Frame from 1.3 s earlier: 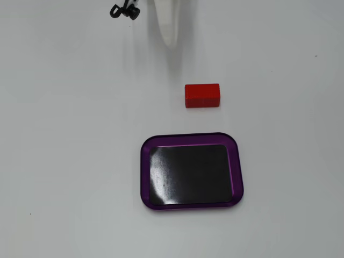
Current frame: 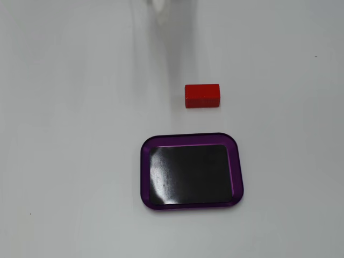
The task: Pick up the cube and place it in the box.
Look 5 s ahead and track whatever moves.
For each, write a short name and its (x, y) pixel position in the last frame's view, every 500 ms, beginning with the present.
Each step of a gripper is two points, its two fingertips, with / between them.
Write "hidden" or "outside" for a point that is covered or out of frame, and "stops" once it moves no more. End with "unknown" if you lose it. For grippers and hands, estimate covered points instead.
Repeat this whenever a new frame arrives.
red rectangular block: (203, 96) (203, 96) (203, 96) (203, 96) (202, 97) (198, 101) (192, 107) (186, 114) (187, 139) (191, 164) (192, 170)
white robot gripper: (159, 12)/(162, 25) (189, 58)/(188, 54) (214, 96)/(208, 78) (216, 104)/(208, 81) (215, 109)/(208, 88) (211, 113)/(207, 96) (206, 119)/(202, 102) (200, 125)/(197, 109) (201, 150)/(198, 134) (202, 166)/(199, 149) (209, 135)/(203, 123)

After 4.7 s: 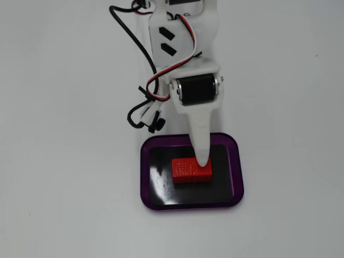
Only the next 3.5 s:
white robot gripper: (202, 167)/(199, 149) (213, 113)/(206, 106) (188, 55)/(191, 55) (161, 42)/(170, 47) (156, 44)/(163, 48) stops

